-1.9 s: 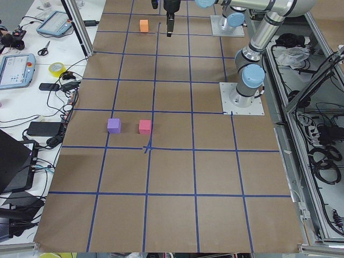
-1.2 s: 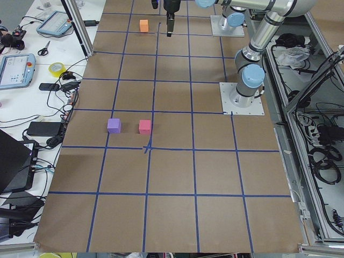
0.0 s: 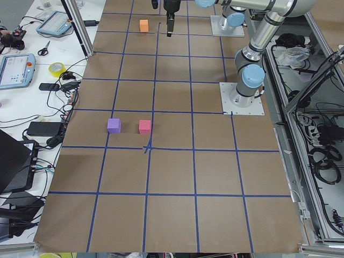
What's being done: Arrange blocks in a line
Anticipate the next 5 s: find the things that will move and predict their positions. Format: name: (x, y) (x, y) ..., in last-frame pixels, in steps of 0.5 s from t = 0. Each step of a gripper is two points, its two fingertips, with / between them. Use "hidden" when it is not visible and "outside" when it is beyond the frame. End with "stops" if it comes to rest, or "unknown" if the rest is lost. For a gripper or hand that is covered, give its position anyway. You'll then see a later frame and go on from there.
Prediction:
orange block: (144, 26) (144, 26) (144, 26) (144, 26) (144, 25) (143, 25) (143, 24) (142, 32) (141, 41) (140, 50) (142, 56)
robot's right gripper: outside outside (147, 14)/(149, 7) (144, 23)/(146, 16) (144, 28)/(146, 21) (144, 30)/(145, 24) (144, 29)/(144, 25) (140, 30)/(141, 26) (139, 42)/(139, 38) (140, 54)/(141, 49) (143, 60)/(144, 55)

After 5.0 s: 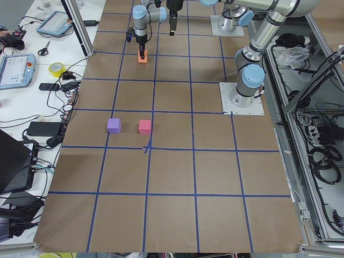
orange block: (142, 56) (142, 57) (142, 57) (142, 57) (142, 57) (142, 57) (142, 57) (142, 57) (142, 58) (142, 57) (137, 68)
robot's left gripper: (172, 36)/(171, 25) (170, 38)/(169, 27) (162, 47)/(162, 37) (148, 59)/(148, 49) (140, 56)/(139, 46) (138, 56)/(139, 46) (137, 59)/(139, 51) (140, 61)/(141, 54) (141, 62)/(142, 55) (142, 60)/(142, 55) (137, 60)/(136, 55)
robot's right gripper: (143, 60)/(143, 55) (141, 60)/(142, 53) (142, 46)/(143, 38) (147, 21)/(148, 13) (160, 7)/outside (162, 4)/outside (164, 3)/outside (168, 0)/outside stops

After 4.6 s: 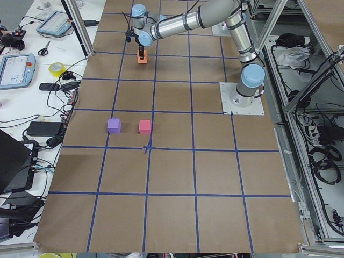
orange block: (142, 56) (136, 69) (130, 82) (125, 100) (124, 115) (126, 120) (128, 125) stops
robot's left gripper: (142, 59)/(142, 54) (136, 61)/(135, 56) (129, 77)/(129, 71) (123, 106)/(124, 100) (124, 122)/(125, 115) (126, 127)/(127, 120) (127, 129)/(129, 121) (128, 129)/(130, 122) (128, 130)/(129, 123) (127, 130)/(129, 123) (126, 129)/(129, 116)

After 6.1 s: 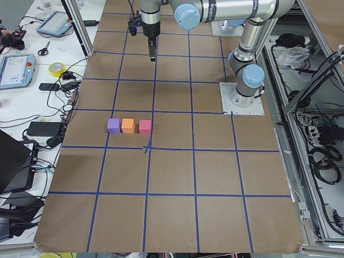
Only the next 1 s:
robot's left gripper: (153, 62)/(153, 51) (161, 38)/(160, 28) (164, 34)/(164, 24)

